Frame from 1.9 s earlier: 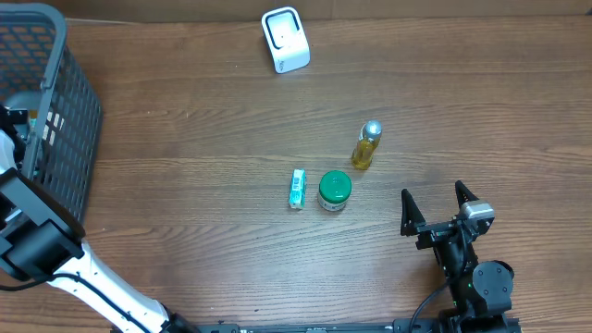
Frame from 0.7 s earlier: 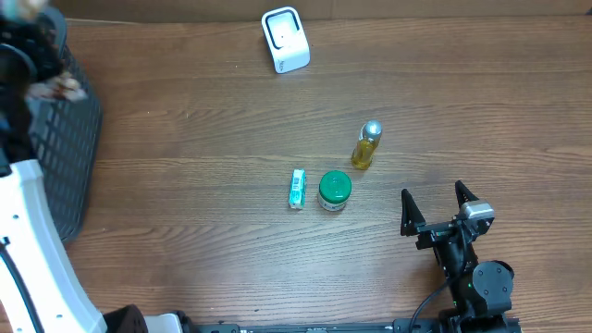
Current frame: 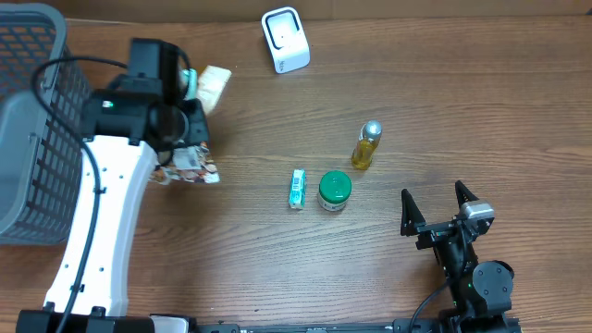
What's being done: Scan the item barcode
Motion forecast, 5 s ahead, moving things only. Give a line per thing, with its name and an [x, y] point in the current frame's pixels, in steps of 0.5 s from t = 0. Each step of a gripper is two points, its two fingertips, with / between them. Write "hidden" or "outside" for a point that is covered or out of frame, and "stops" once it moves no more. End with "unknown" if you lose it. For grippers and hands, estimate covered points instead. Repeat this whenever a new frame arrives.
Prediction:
beige and brown snack pouch: [191, 127] [215, 155] [223, 186] [209, 194] [209, 195] [209, 195] [209, 198] stops
teal packet: [184, 105] hidden hidden [218, 188] [219, 185] [221, 185] [220, 188] [227, 183] [239, 173] [251, 164] [260, 169]
robot's left gripper: [182, 131]/[191, 129] [208, 161]/[217, 159] [218, 189]/[226, 188] [197, 192]/[241, 188] [201, 177]/[216, 174] [210, 193]/[227, 188] [199, 185]/[232, 177] [205, 204]/[234, 197] [209, 202]/[230, 197] [226, 170]/[245, 166] [242, 178]/[274, 175]

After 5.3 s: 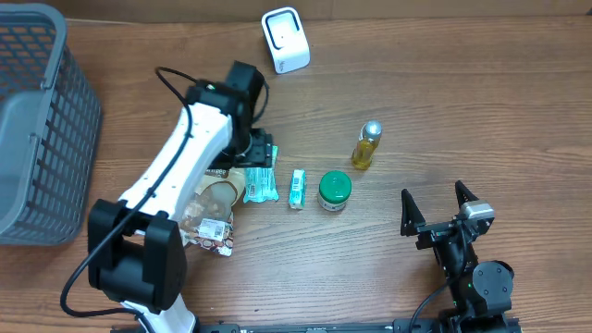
beige and brown snack pouch: [208, 202] [208, 202] [207, 201] [205, 200] [205, 200] [205, 200] [205, 200] [204, 196] [189, 181] [192, 180] [203, 173]
robot's left gripper: [228, 166]/[263, 164] [213, 214]/[214, 214] [226, 191]/[226, 191] [216, 153]/[217, 153] [198, 191]/[204, 190] [207, 240]/[207, 240] [208, 240]/[209, 240] [204, 237]/[204, 237] [203, 212]/[204, 212] [162, 212]/[163, 211] [181, 202]/[181, 202]

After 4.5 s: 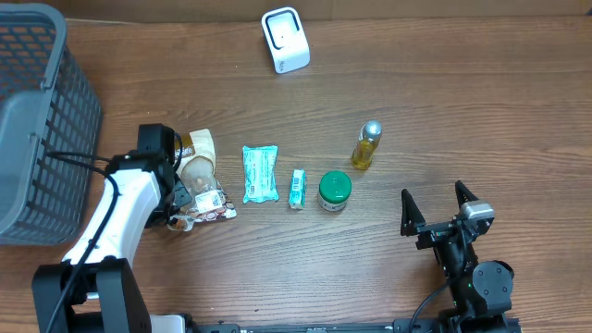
beige and brown snack pouch: [192, 180] [203, 173] [210, 168] stops
robot's left gripper: [162, 212]/[163, 211] [181, 202]/[181, 202] [166, 132]/[173, 129] [139, 114]/[185, 96] stops
robot's right gripper: [407, 192]/[454, 183] [407, 192]/[454, 183] [407, 192]/[454, 183] [407, 192]/[454, 183] [407, 192]/[454, 183] [410, 188]/[458, 180] [402, 195]/[447, 183] [431, 186]/[487, 168] [423, 160]/[476, 142] [401, 144]/[450, 133] [402, 139]/[450, 131]

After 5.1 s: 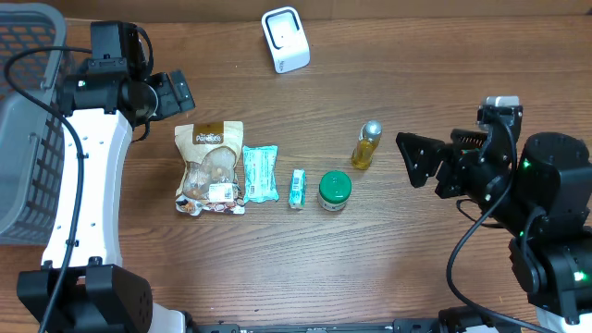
robot's right gripper: [402, 139]/[448, 135] [404, 136]/[446, 140] [403, 138]/[445, 142] [392, 134]/[434, 142] [392, 134]/[433, 142] [392, 134]/[433, 142] [390, 133]/[431, 143] [385, 109]/[419, 122] [360, 106]/[406, 120] stops

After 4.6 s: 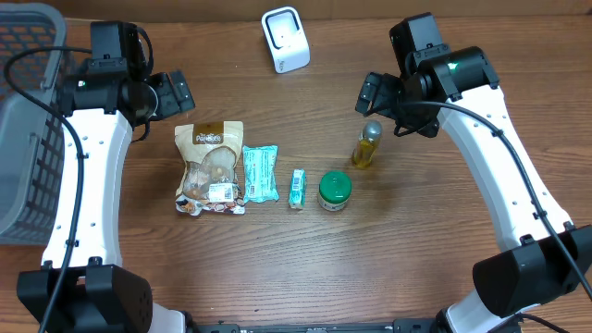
robot's right gripper: [363, 106]/[409, 122] [363, 106]/[409, 122] [363, 106]/[409, 122] [363, 106]/[409, 122] [362, 102]/[408, 118] [364, 106]/[410, 122] [363, 104]/[408, 119] [362, 106]/[408, 120] [355, 117]/[398, 130] stops

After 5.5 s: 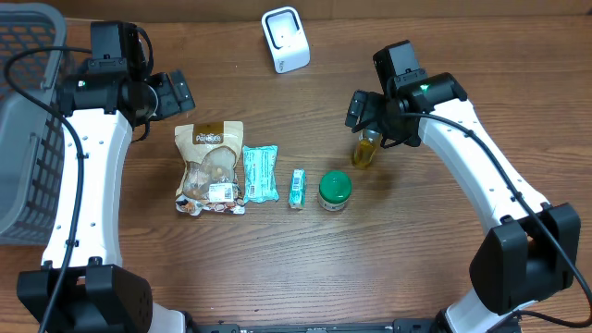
yellow bottle with silver cap: [366, 145] [366, 145] [366, 145] [366, 145] [366, 145] [366, 145] [370, 149] [375, 154] stops
robot's right gripper: [352, 119]/[395, 132] [353, 119]/[395, 132] [353, 124]/[397, 133] [357, 124]/[400, 139] [350, 122]/[394, 136] [356, 129]/[386, 139] [365, 136]/[378, 139] [370, 144]/[384, 145] [359, 126]/[406, 132] [364, 130]/[411, 136] [369, 142]/[404, 146]

